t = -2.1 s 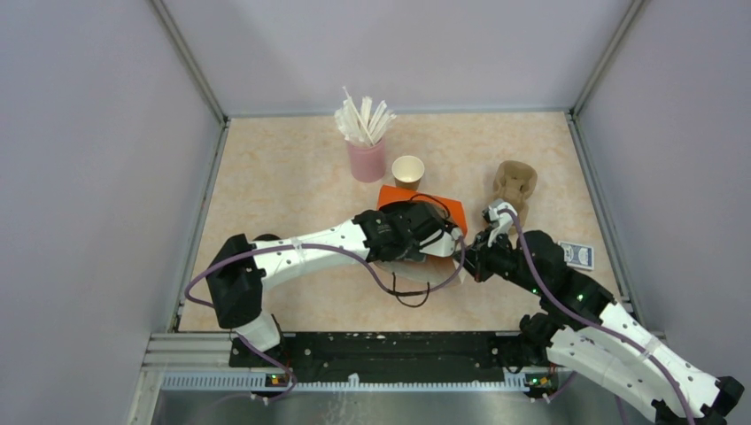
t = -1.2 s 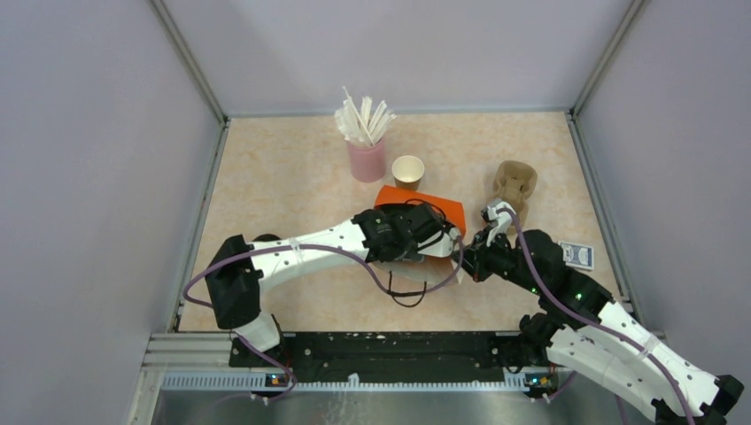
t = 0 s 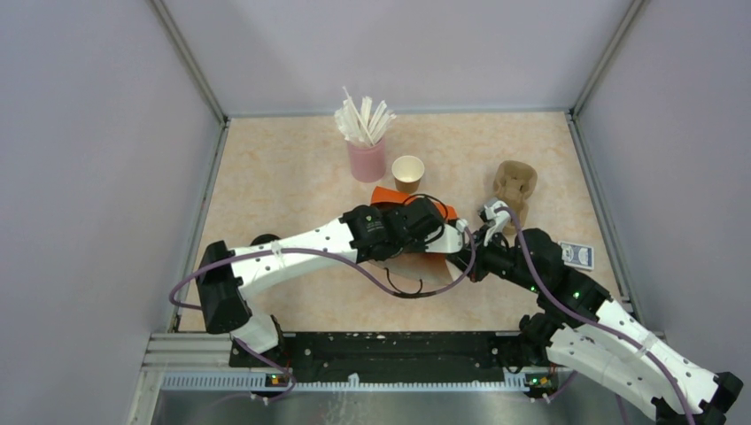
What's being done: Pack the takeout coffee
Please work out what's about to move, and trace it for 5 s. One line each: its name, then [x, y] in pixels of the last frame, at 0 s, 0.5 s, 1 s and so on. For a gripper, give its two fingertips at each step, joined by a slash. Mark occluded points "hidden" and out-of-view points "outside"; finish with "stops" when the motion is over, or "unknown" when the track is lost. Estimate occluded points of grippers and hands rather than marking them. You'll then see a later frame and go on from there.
robot's left gripper: [401, 227]/[401, 233] [399, 233]/[399, 233] [402, 226]/[402, 226] [406, 223]/[406, 223] [401, 238]/[401, 238] [403, 241]/[403, 241] [402, 239]/[402, 240] [397, 237]/[397, 241] [395, 253]/[395, 254] [379, 260]/[379, 260] [380, 253]/[380, 253]

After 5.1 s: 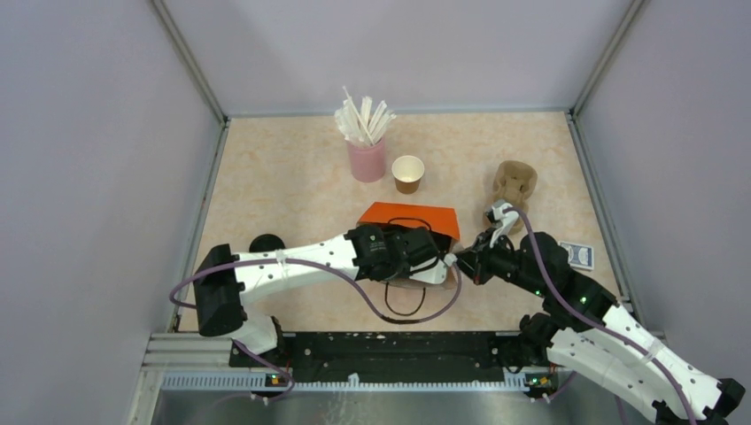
robot's left gripper: [382, 251]/[382, 251] [389, 244]/[389, 244] [388, 246]/[388, 246] [385, 238]/[385, 238] [389, 234]/[389, 234] [389, 233]/[389, 233] [385, 236]/[385, 237] [388, 238]/[388, 240] [398, 237]/[399, 241] stops
robot's right gripper: [448, 256]/[449, 256] [448, 257]/[448, 257] [449, 257]/[449, 257] [451, 255]/[451, 255] [454, 253]/[454, 253] [455, 253]/[455, 253] [451, 250]/[451, 250] [446, 250]/[446, 250] [442, 248]/[442, 248] [439, 244]/[439, 244] [437, 238]/[437, 238]

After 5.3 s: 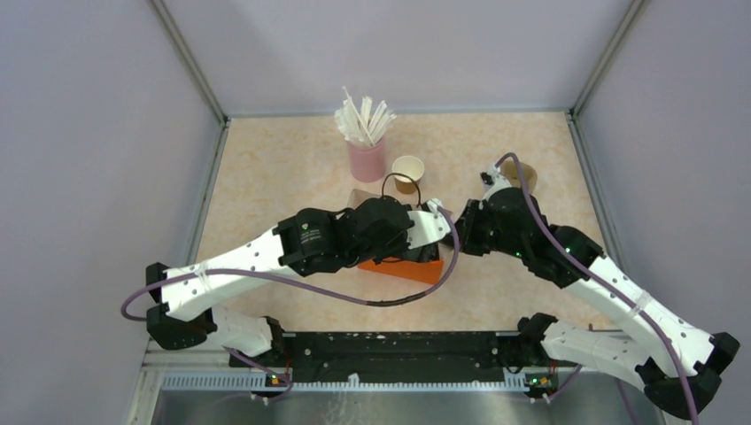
robot's left gripper: [394, 227]/[397, 237] [390, 209]/[397, 222] [381, 180]/[393, 195] [380, 168]/[400, 188] [342, 136]/[387, 155] [280, 106]/[317, 100] [326, 91]/[350, 86] [333, 76]/[352, 70] [340, 91]/[352, 88] [345, 74]/[345, 74] [318, 32]/[318, 32]
robot's right gripper: [440, 238]/[441, 238] [439, 224]/[446, 225] [437, 205]/[455, 209] [441, 206]/[461, 209] [444, 205]/[465, 206] [460, 205]/[490, 202] [482, 217]/[513, 215] [485, 213]/[517, 212] [485, 211]/[517, 210] [485, 211]/[516, 211] [480, 205]/[510, 204]

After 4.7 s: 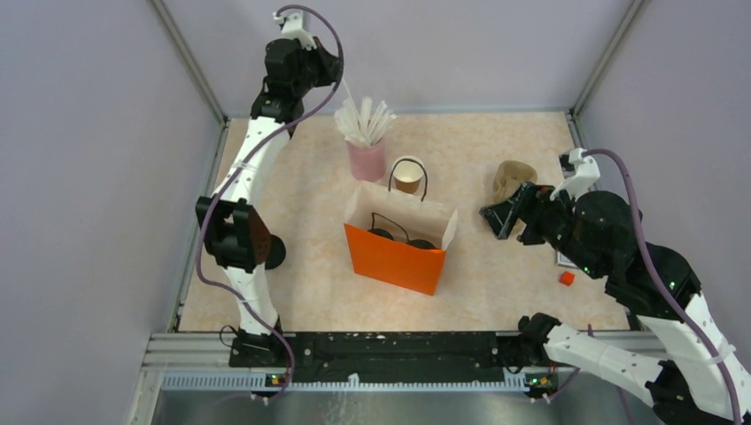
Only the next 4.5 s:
white wrapped straw: [353, 108] [355, 137] [357, 166] [364, 191] [380, 210] stops
robot's left gripper: [339, 60]/[339, 60] [301, 22]/[301, 22] [330, 107]/[330, 107] [377, 158]/[377, 158] [367, 142]/[388, 140] [329, 122]/[350, 120] [330, 114]/[343, 111] [344, 102]/[354, 101] [358, 101]/[368, 101] [362, 102]/[368, 102]
robot's right gripper: [482, 207]/[513, 207] [479, 204]/[509, 204] [482, 207]/[512, 205] [487, 210]/[516, 209] [486, 213]/[515, 211] [486, 220]/[516, 218] [492, 222]/[521, 221] stops

